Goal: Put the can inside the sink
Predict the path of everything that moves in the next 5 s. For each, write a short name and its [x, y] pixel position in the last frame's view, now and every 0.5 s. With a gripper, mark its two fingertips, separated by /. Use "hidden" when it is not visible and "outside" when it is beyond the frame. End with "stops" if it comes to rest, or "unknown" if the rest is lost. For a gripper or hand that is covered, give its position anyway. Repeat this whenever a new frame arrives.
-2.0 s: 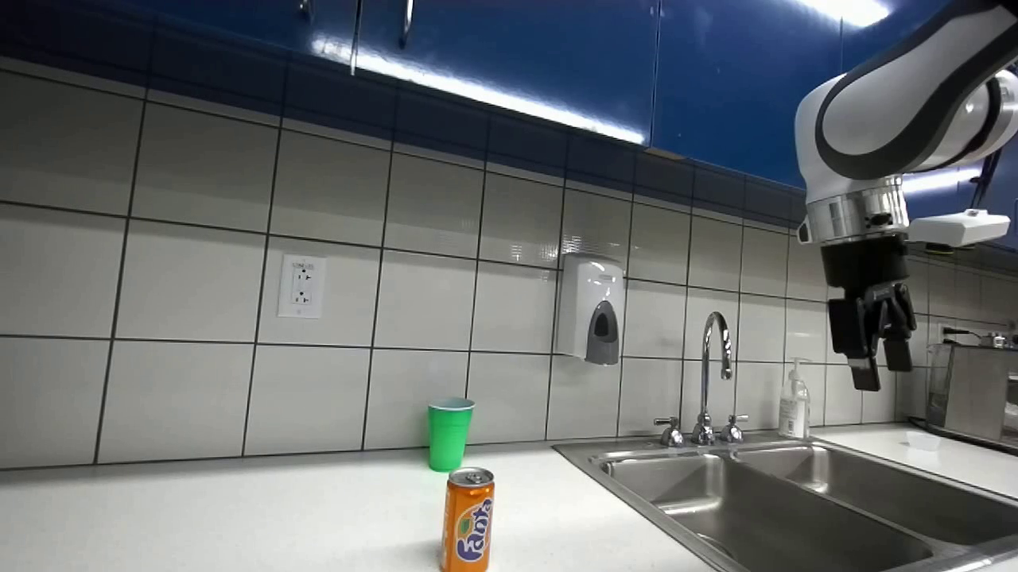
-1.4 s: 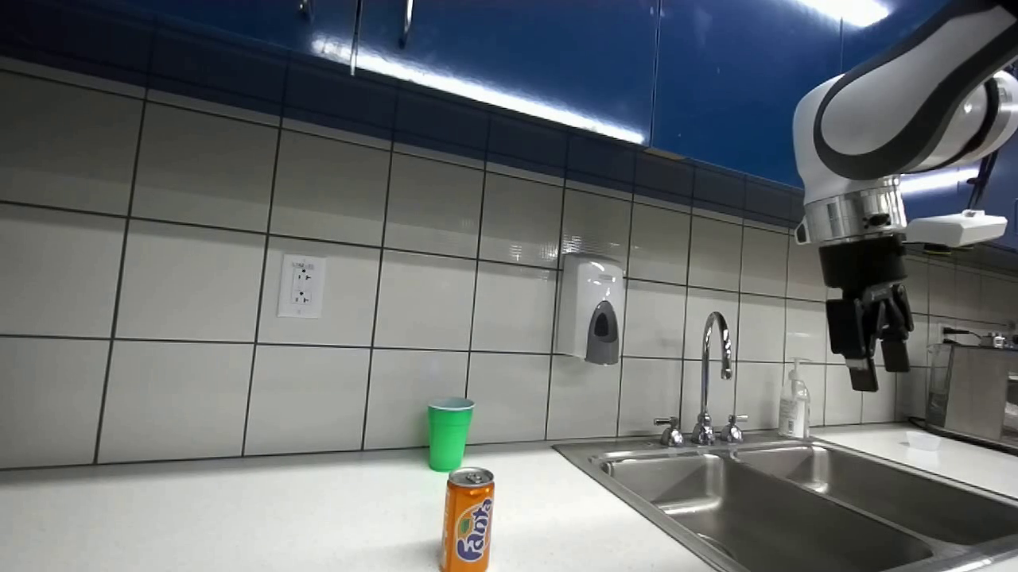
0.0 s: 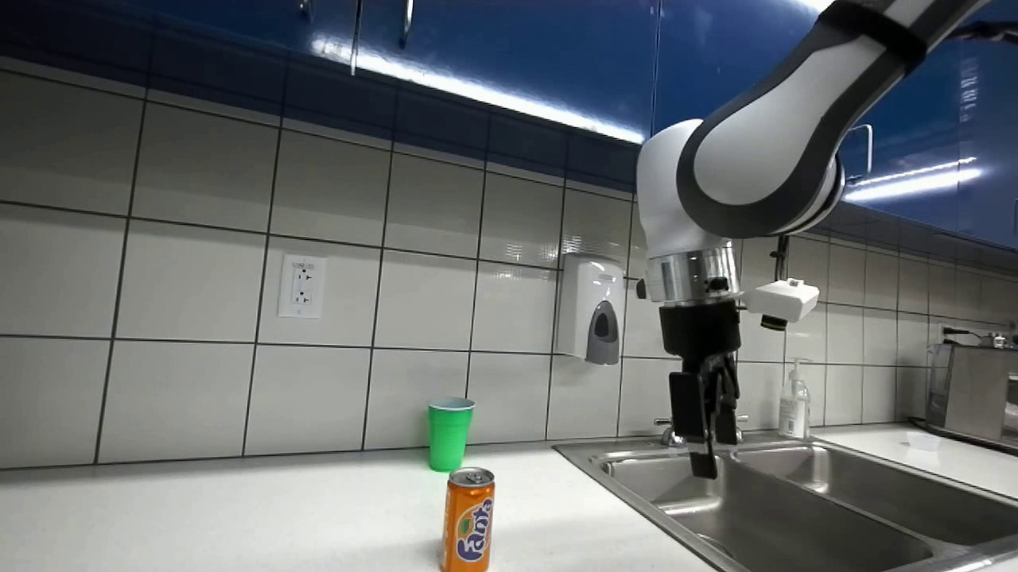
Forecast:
orange Fanta can: [468, 523] [468, 523] [468, 523] [468, 523] [468, 523] [468, 523] [466, 523] [468, 518] [501, 496] [558, 467] [618, 464]
gripper: [723, 441]/[707, 472] [664, 453]/[647, 487] [607, 473]/[586, 508] [560, 490]/[535, 525] [528, 500]/[503, 537] [495, 505]/[471, 544] [478, 513]/[461, 541] [478, 512]/[461, 540] [503, 483]/[486, 508] [569, 459]/[553, 478] [634, 458]/[617, 475]

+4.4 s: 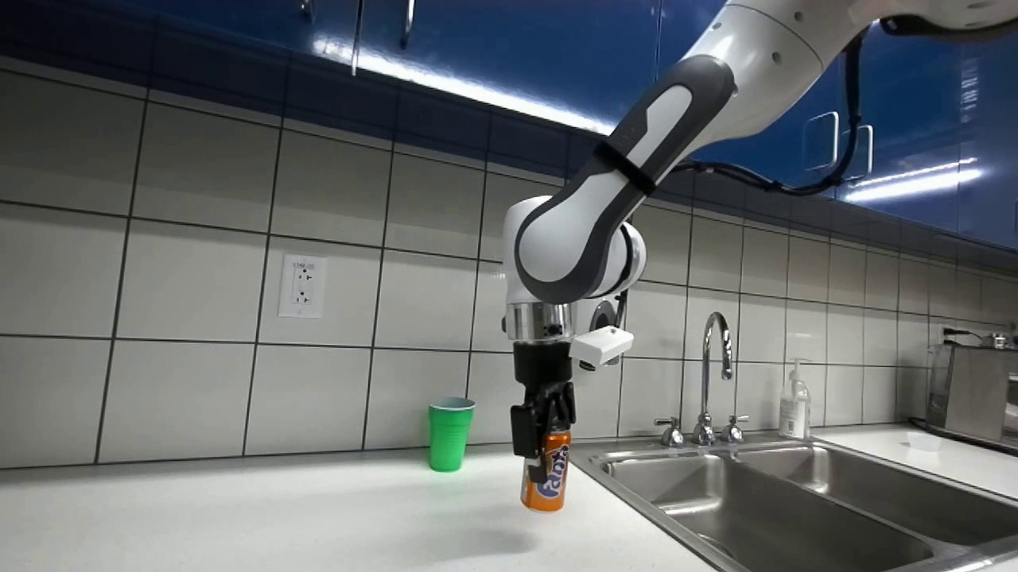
orange Fanta can: [546, 467] [606, 464] [667, 462] [727, 460] [773, 472] [797, 487] [800, 509] [801, 536] [802, 558] [802, 564] [802, 569]
gripper: [555, 461]/[539, 481] [622, 458]/[605, 475] [680, 455]/[662, 470] [737, 456]/[719, 469] [786, 468]/[766, 479] [810, 483]/[789, 495] [811, 507]/[791, 519] [816, 539]/[796, 552] [809, 559]/outside outside outside

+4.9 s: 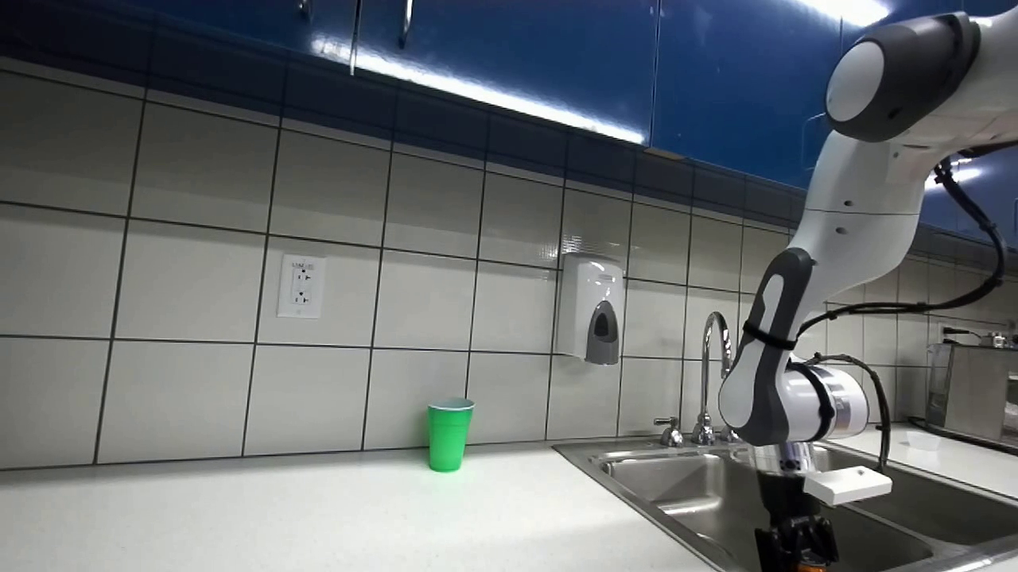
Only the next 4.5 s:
gripper: outside outside outside outside [806, 546]/[774, 560] [791, 512]/[761, 527] [770, 479]/[749, 500] [755, 459]/[736, 484] [727, 454]/[702, 479] [715, 454]/[687, 479]

